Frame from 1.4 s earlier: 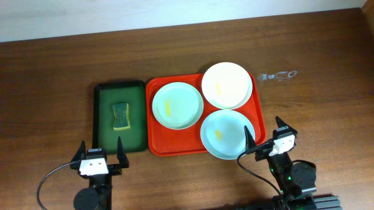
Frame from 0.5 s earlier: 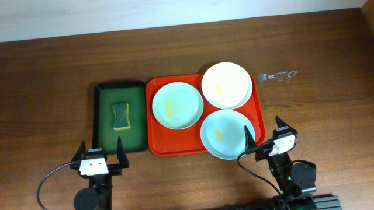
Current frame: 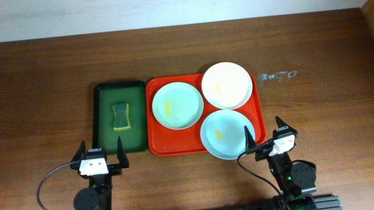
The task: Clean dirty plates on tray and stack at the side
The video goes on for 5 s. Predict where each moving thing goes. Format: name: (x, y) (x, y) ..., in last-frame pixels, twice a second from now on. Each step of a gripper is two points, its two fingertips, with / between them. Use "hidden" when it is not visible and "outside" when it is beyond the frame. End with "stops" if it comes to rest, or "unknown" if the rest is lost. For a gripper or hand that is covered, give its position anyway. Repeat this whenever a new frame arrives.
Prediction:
robot's left gripper: (85, 141)/(118, 138) (85, 141)/(118, 138) (85, 141)/(118, 138) (85, 141)/(118, 138) (85, 141)/(118, 138) (86, 141)/(118, 138) (86, 141)/(118, 138) (90, 139)/(123, 138) (86, 132)/(120, 132) (91, 105)/(117, 100) (103, 104)/(116, 101)
robot's right gripper: (247, 127)/(276, 118) (247, 127)/(276, 118) (247, 127)/(276, 118) (247, 127)/(276, 118) (247, 127)/(276, 118) (247, 127)/(276, 118) (247, 127)/(276, 118) (245, 127)/(274, 118) (252, 113)/(280, 109) (243, 92)/(255, 94) (218, 100)/(230, 101)

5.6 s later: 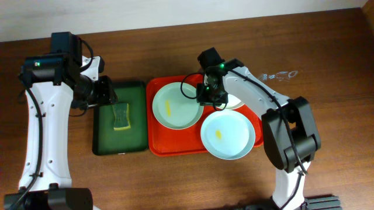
robot's left gripper: (102, 102)/(116, 99) (102, 103)/(117, 100) (102, 103)/(117, 100) (102, 103)/(117, 100) (102, 103)/(117, 100) (102, 103)/(117, 100) (102, 103)/(117, 100) (102, 103)/(117, 100) (111, 109)/(124, 107) (117, 114)/(129, 112) (117, 116)/(128, 115)
robot's right gripper: (201, 104)/(207, 104) (200, 104)/(204, 105) (200, 109)/(201, 109) (193, 105)/(201, 107) (198, 104)/(204, 105) (199, 104)/(202, 105) (200, 108)/(200, 108) stops

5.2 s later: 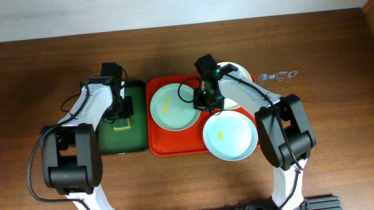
pale green plate: (176, 107) (177, 110) (176, 116) (174, 118) stops
green and yellow sponge: (121, 117) (118, 108) (117, 100) (134, 104) (157, 110) (166, 110) (168, 111) (163, 114) (164, 118) (161, 114) (163, 110)
robot's left gripper: (118, 117)/(126, 116) (122, 112)/(122, 112) (115, 98)/(115, 98) (146, 99)/(146, 99) (160, 110)/(160, 110) (167, 111)/(167, 111) (166, 102)/(166, 102) (164, 114)/(164, 114) (165, 121)/(165, 121) (167, 120)/(167, 120) (163, 111)/(163, 111)
robot's right gripper: (200, 109)/(200, 109) (202, 114)/(202, 115) (200, 121)/(200, 121) (198, 117)/(198, 117) (197, 116)/(197, 116) (198, 116)/(198, 116) (198, 116)/(198, 116) (196, 117)/(198, 117) (189, 116)/(198, 116) (196, 115)/(196, 115) (196, 115)/(196, 115)

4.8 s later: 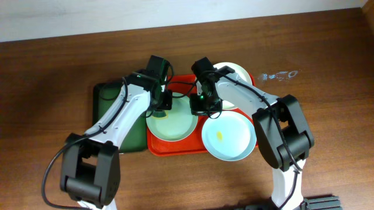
pale green plate: (172, 117) (172, 118) (172, 118) (172, 118) (174, 120) (174, 120) (174, 120) (173, 117) (164, 102) (137, 91) (134, 74)
green and yellow sponge: (160, 107) (166, 113) (164, 115) (164, 119) (162, 119) (136, 97) (119, 114) (119, 118) stops
robot's left gripper: (160, 105)/(160, 105) (174, 114)/(174, 114) (168, 117)/(168, 117) (166, 120)/(166, 120) (167, 123)/(167, 123) (134, 95)/(134, 95) (114, 116)/(114, 116) (111, 117)/(126, 114) (82, 95)/(115, 89) (79, 112)/(113, 106) (79, 112)/(113, 106)
robot's right gripper: (195, 115)/(196, 115) (196, 115)/(196, 115) (196, 115)/(196, 115) (196, 115)/(196, 115) (183, 108)/(204, 110) (185, 108)/(208, 111) (190, 116)/(203, 115) (198, 117)/(198, 117) (194, 91)/(194, 91) (157, 87)/(157, 87) (157, 67)/(157, 67)

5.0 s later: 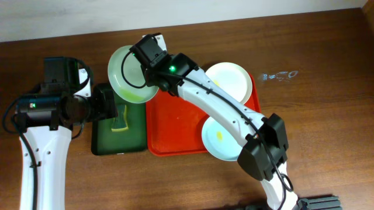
pale green plate: (134, 74) (130, 70) (130, 68) (131, 69) (160, 69) (254, 59) (300, 84) (287, 99) stops
robot's right gripper: (157, 67)/(157, 67) (146, 63)/(146, 63) (145, 62)/(145, 62) (145, 65)/(145, 65) (185, 55)/(185, 55) (301, 66)/(301, 66) (328, 93)/(328, 93) (309, 106)/(309, 107) (294, 103)/(317, 115) (269, 123)/(283, 129) (246, 130)/(257, 132)

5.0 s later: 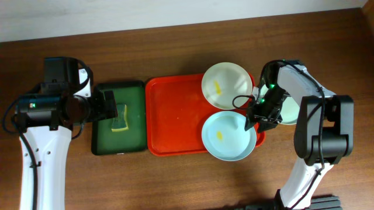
light blue plate: (229, 136) (210, 130) (183, 121) (187, 118) stops
robot's right gripper: (246, 130)/(257, 132) (233, 132)/(233, 132) (208, 124)/(209, 124) (215, 116)/(216, 117) (219, 101)/(233, 103) (213, 103)/(229, 103) (219, 93)/(225, 94) (228, 109)/(235, 111) (223, 123)/(226, 125) (212, 124)/(215, 126) (212, 127)/(212, 127)

